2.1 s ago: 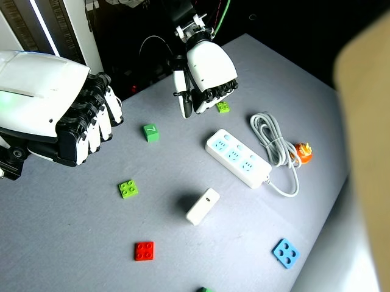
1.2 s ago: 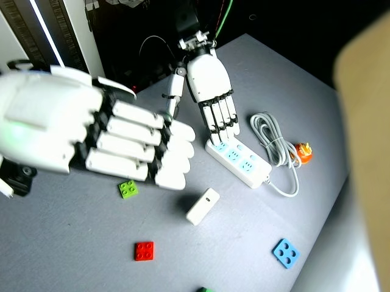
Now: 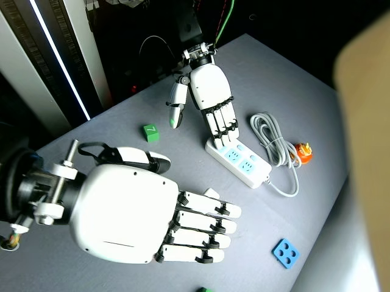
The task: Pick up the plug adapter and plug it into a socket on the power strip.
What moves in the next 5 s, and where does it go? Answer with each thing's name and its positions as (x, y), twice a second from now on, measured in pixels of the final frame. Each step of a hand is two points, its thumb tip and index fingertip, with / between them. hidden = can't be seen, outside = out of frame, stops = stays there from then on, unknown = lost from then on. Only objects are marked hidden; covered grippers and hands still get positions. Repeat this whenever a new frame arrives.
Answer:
left robot hand: (170, 163)/(241, 212) (178, 181)/(243, 214) (186, 191)/(241, 215) (192, 196)/(232, 214) (194, 199)/(225, 213) (196, 201)/(222, 213) (196, 201)/(220, 213) (197, 200)/(219, 211) (197, 200)/(217, 211) (196, 201)/(214, 210) (195, 201)/(211, 209)

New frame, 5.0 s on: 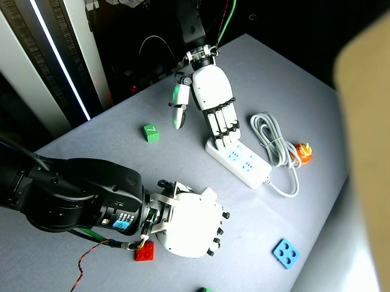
white plug adapter: (201, 206) hidden hidden hidden (239, 169) hidden (243, 182) (258, 160) (263, 163) (258, 162) (255, 162)
left robot hand: (195, 201)/(211, 209) (206, 195)/(227, 202) (216, 189)/(242, 196) (225, 173)/(254, 176) (227, 152)/(253, 154) (227, 155)/(249, 164) (241, 168)/(265, 178) (255, 150)/(276, 156) (259, 153)/(280, 160) (254, 153)/(273, 160) (250, 153)/(269, 160)

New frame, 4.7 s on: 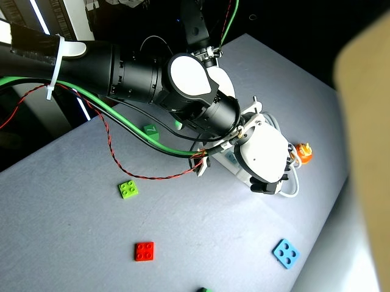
left robot hand: (251, 153)/(269, 160) (250, 153)/(268, 160) (250, 154)/(267, 160) (249, 154)/(266, 160) (249, 155)/(266, 160) (249, 156)/(266, 161) (247, 155)/(266, 160) (242, 151)/(272, 159) (246, 138)/(286, 144) (241, 113)/(288, 121) (204, 113)/(239, 128)
right robot hand: (178, 130)/(221, 150) (179, 130)/(221, 150) (179, 130)/(221, 150) (179, 130)/(221, 150) (179, 131)/(221, 150) (180, 131)/(221, 150) (180, 131)/(221, 150) (180, 131)/(222, 151) (181, 130)/(223, 151) (183, 125)/(226, 150) (207, 105)/(239, 130)

